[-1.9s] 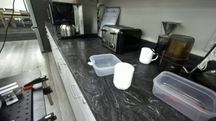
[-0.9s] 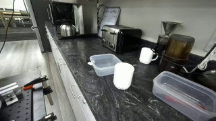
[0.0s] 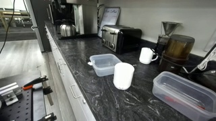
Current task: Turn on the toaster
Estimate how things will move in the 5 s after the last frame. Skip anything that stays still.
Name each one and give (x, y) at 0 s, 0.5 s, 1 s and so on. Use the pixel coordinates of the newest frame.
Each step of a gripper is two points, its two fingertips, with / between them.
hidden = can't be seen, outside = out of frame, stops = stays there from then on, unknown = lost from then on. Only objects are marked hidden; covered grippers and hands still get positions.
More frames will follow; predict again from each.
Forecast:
gripper: (65, 13)/(59, 9) (75, 19)/(69, 16) (79, 21)/(72, 17) (87, 27)/(81, 23) (98, 27)/(93, 22) (97, 26)/(93, 21) (96, 28)/(92, 23) (93, 37)/(90, 34) (91, 36)/(88, 33) (93, 35)/(89, 32) (93, 35)/(89, 32)

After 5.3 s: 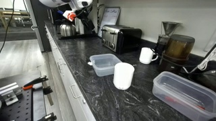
gripper: (94, 33)/(89, 30) (97, 33)/(94, 31) (97, 35)/(97, 35) (106, 41)/(106, 41) (109, 44)/(109, 44) (108, 43)/(108, 43) (105, 43)/(105, 43) (107, 40)/(107, 40) (108, 41)/(108, 41) (110, 46)/(110, 46) (107, 46)/(107, 46)

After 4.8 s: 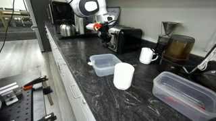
gripper: (108, 47)/(108, 47) (107, 45)/(107, 45) (108, 42)/(108, 42) (108, 43)/(108, 43) (109, 45)/(109, 45) (109, 44)/(109, 44) (109, 44)/(109, 44) (109, 44)/(109, 44) (109, 43)/(109, 43) stops

